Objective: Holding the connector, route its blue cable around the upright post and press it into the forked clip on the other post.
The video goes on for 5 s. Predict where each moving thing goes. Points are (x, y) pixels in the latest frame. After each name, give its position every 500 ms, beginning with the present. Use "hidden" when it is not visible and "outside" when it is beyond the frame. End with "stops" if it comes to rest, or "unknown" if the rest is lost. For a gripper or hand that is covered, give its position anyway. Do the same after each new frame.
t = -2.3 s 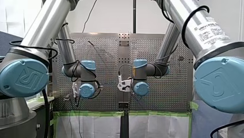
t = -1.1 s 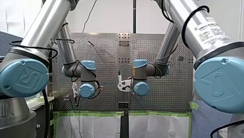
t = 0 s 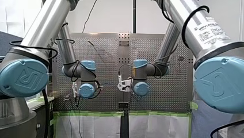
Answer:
blue cable with connector: (91, 96) (91, 96) (91, 96) (91, 96) (89, 97) (88, 99) (88, 98) (83, 95) (79, 90) (77, 80) (73, 72)
robot's left gripper: (96, 84) (96, 84) (96, 84) (96, 84) (95, 86) (94, 91) (94, 89) (91, 78) (88, 63) (86, 48) (82, 32)
robot's right gripper: (131, 81) (131, 81) (131, 81) (131, 81) (131, 82) (131, 88) (131, 88) (128, 73) (126, 55) (124, 47) (122, 39)

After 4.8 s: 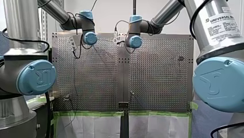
blue cable with connector: (75, 75) (70, 68) (70, 67) (71, 67) (72, 68) (73, 69) (75, 69) (77, 69) (81, 68) (85, 67) (88, 67)
robot's left gripper: (84, 39) (80, 29) (78, 31) (73, 32) (79, 39) (79, 46) (81, 48) (83, 49) (83, 50) (85, 55) (85, 55)
robot's right gripper: (123, 42) (120, 33) (117, 36) (117, 39) (117, 40) (119, 45) (119, 55) (118, 64) (118, 77) (119, 88) (123, 103)

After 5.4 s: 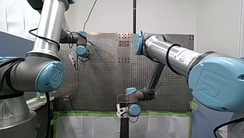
blue cable with connector: (91, 67) (94, 67) (94, 67) (94, 67) (95, 67) (96, 67) stops
robot's left gripper: (86, 55) (86, 55) (85, 55) (85, 55) (85, 55) (85, 56) (84, 56) (85, 56) (85, 55) (80, 56) (80, 55)
robot's right gripper: (129, 112) (135, 114) (136, 115) (138, 107) (141, 108) (144, 106) (146, 104) stops

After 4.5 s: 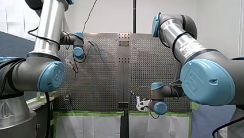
robot's left gripper: (80, 56) (80, 55) (81, 54) (80, 53) (80, 52) (81, 50) (78, 47) (77, 31) (85, 32) (86, 29) (86, 27)

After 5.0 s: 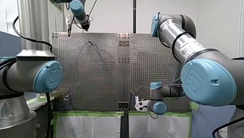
robot's left gripper: (86, 27) (88, 32) (87, 32) (84, 33) (84, 34) (88, 32) (96, 36) (104, 41) (106, 47) (100, 54) (99, 53)

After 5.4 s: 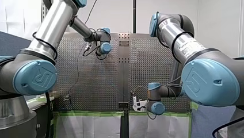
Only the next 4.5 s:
robot's left gripper: (98, 53) (98, 57) (100, 61) (102, 70) (106, 79) (109, 88) (114, 91) (118, 98) (124, 100) (127, 99)

